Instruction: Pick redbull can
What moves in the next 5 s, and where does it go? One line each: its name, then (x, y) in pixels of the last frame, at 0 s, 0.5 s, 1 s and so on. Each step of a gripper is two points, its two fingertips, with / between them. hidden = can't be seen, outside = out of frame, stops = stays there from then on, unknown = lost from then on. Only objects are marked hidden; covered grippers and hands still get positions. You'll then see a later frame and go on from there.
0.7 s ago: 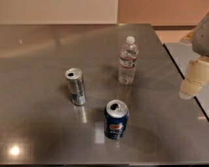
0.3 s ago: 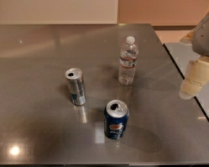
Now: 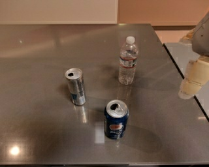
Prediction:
robot gripper: (184, 96)/(181, 41) (167, 92)/(167, 38) (147, 88)/(150, 35) (127, 83)/(132, 33) (107, 80)/(114, 32) (97, 86)/(103, 39) (87, 92)/(92, 47) (78, 98)/(83, 54) (75, 100)/(78, 60) (73, 98)/(76, 67) (74, 91)/(75, 80)

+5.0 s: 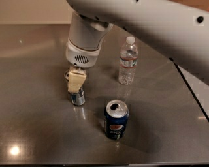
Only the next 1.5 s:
silver and blue Red Bull can: (75, 88) (75, 76) (76, 63) (76, 55)
robot gripper: (74, 91)/(75, 80) (75, 79)/(76, 68) (76, 67)/(76, 55) (76, 59)/(77, 47)

